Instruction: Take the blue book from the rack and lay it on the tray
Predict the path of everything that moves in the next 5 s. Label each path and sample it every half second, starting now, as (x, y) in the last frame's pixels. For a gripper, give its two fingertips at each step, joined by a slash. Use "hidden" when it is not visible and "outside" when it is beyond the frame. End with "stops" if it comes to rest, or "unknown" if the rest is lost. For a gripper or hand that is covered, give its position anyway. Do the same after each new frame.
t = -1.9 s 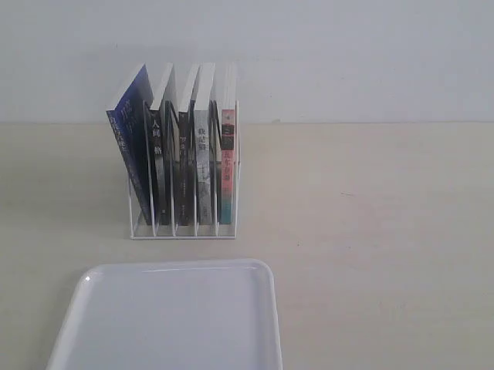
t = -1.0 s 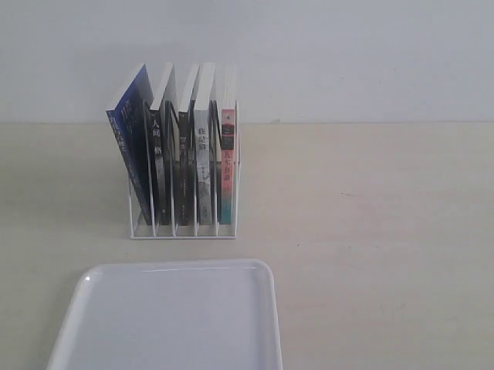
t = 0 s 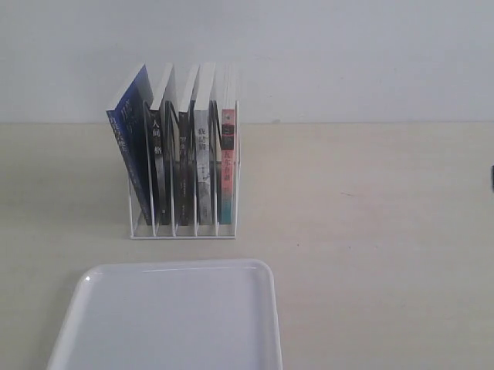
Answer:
pink and teal book: (228, 146) (228, 146) (228, 146) (228, 146) (228, 146) (229, 131) (229, 116) (230, 104) (228, 135) (228, 150) (232, 154)
robot's right gripper: (490, 177)/(491, 178) (310, 168)/(325, 167) (225, 70)/(256, 71) (209, 92)/(241, 92) (207, 98)/(236, 98) (220, 94)/(234, 94) (208, 44)/(223, 44) (212, 42)/(227, 41) (210, 78)/(225, 78) (209, 92)/(229, 91) (200, 72)/(232, 72)

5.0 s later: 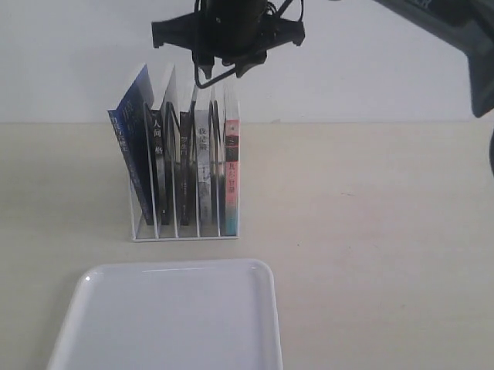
black book with white characters: (163, 146) (163, 146) (163, 146) (163, 146) (164, 147) (166, 147) (166, 133) (164, 127) (163, 149) (163, 154) (163, 154)
robot's right gripper: (200, 72)/(232, 72) (152, 44)/(188, 45) (124, 65)/(158, 67) (135, 88)/(166, 88) (140, 93)/(170, 93) (151, 95)/(160, 95) (151, 77)/(160, 77) (149, 55)/(158, 56) (144, 90)/(162, 90) (126, 64)/(161, 63) (79, 58)/(117, 57)

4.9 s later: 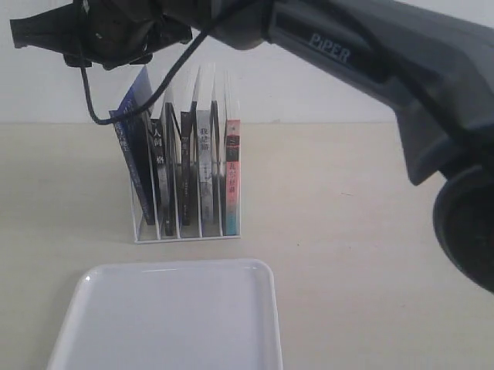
blue book: (136, 143) (136, 143) (137, 143) (140, 144) (143, 143) (138, 111) (134, 51) (163, 35) (192, 19) (162, 43) (153, 98)
robot's right gripper: (72, 55)/(112, 54) (89, 86)/(124, 85) (98, 97)/(132, 94) (112, 95)/(124, 94) (116, 94)/(126, 92) (114, 50)/(124, 50) outside outside outside outside outside

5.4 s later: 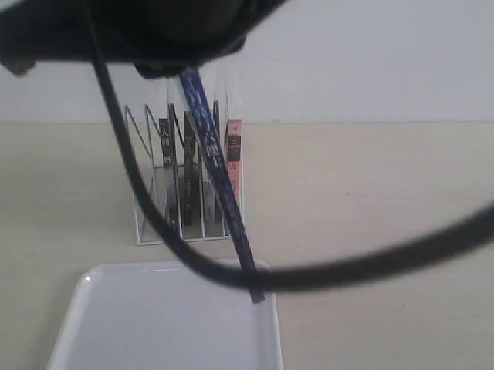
blue book: (221, 181) (253, 283) (241, 296) (237, 297) (229, 289) (222, 282) (211, 282) (198, 294) (184, 307) stops
white tray: (170, 325) (170, 325) (170, 325) (171, 324) (175, 320) (178, 317) (182, 314) (188, 312) (194, 310) stops
robot's right gripper: (151, 63)/(169, 58) (191, 182)/(205, 177) (184, 203)/(197, 198) (180, 201)/(192, 196) (166, 204)/(178, 199) (161, 202)/(173, 196) (169, 197)/(181, 191) (168, 205)/(179, 199) (117, 226)/(152, 208) (99, 209)/(138, 191) (141, 212)/(144, 210)

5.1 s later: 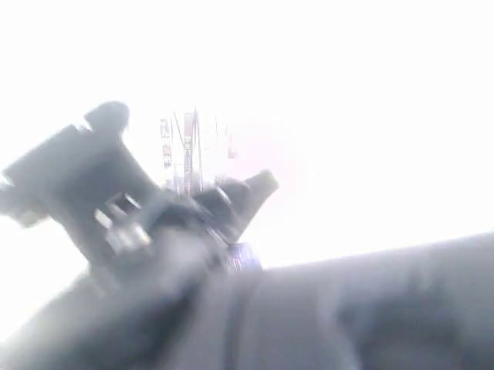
robot's right gripper: (158, 234)/(158, 234) (224, 262)/(224, 262) (256, 290)/(256, 290) (256, 292)/(256, 292) (256, 292)/(256, 292) (250, 259)/(251, 258) (239, 231)/(239, 230) (226, 234)/(226, 234) (264, 166)/(264, 166) (457, 221)/(457, 221) outside

